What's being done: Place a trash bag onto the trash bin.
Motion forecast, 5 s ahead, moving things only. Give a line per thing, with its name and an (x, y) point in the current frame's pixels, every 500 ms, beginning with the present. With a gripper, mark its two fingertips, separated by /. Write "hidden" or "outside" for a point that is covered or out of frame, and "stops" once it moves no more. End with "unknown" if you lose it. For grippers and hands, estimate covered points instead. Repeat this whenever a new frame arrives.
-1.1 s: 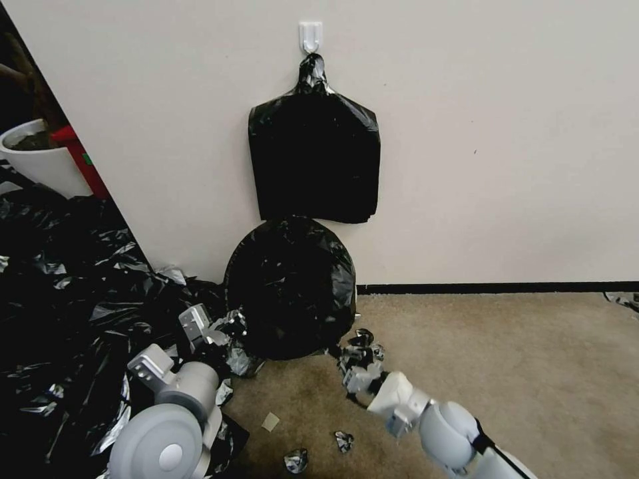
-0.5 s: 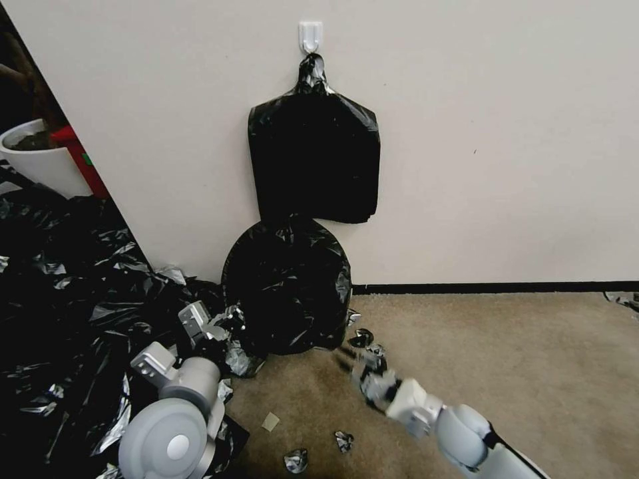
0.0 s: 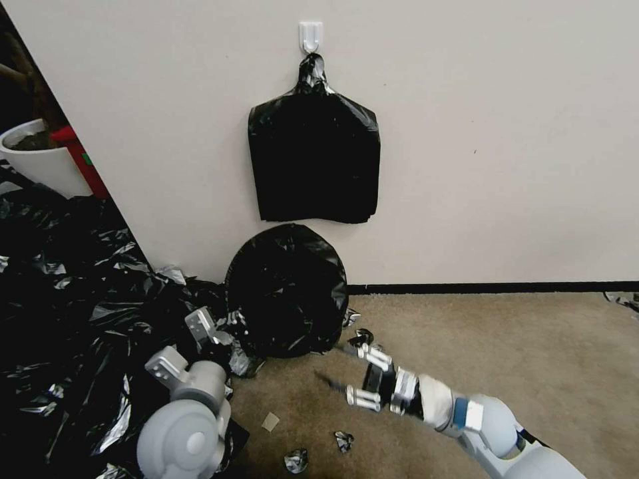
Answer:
black trash bag liner: (287, 291) (304, 306) (318, 315) (331, 322) (337, 325) (342, 329) (347, 334) (348, 339) (344, 342) (332, 331) (316, 335)
pale green trash bin: (289, 294) (306, 309) (320, 318) (332, 325) (338, 328) (343, 332) (348, 337) (349, 342) (345, 345) (333, 334) (318, 339)
robot's left gripper: (244, 304)/(244, 304) (254, 307)/(255, 307) (268, 308)/(269, 308) (279, 309)/(280, 309) (284, 309)/(285, 309) (287, 311)/(289, 311) (291, 311)/(292, 311) (293, 313)/(294, 313) (287, 312)/(289, 312) (277, 318)/(278, 318) (265, 330)/(266, 330)
robot's right gripper: (326, 333)/(316, 360) (298, 296)/(297, 296) (308, 304)/(308, 304) (329, 299)/(329, 299) (337, 298)/(337, 298) (344, 295)/(344, 295) (349, 294)/(349, 294) (352, 290)/(352, 290) (348, 292)/(348, 292) (322, 306)/(303, 318) (337, 250)/(286, 281)

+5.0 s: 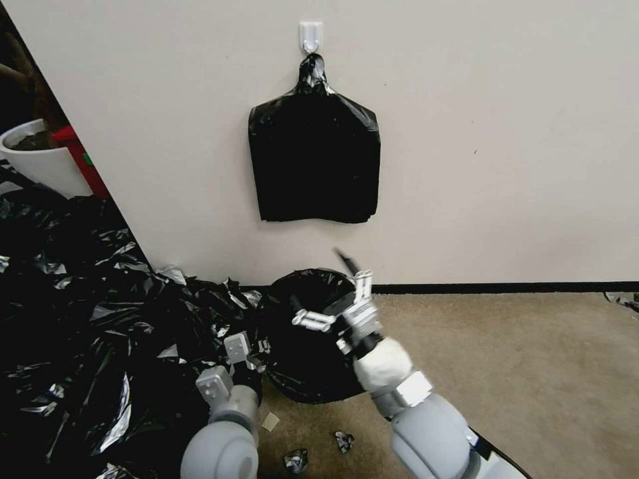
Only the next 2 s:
black trash bag liner: (316, 335) (321, 358) stops
pale green trash bin: (318, 339) (323, 364) stops
robot's left gripper: (265, 330)/(266, 330) (271, 353)/(272, 353) (269, 350)/(282, 346) (195, 263)/(239, 265) (187, 252)/(238, 256)
robot's right gripper: (337, 250)/(286, 281) (390, 251)/(337, 265) (401, 258)/(350, 267) (472, 269)/(418, 266) (484, 275)/(429, 272)

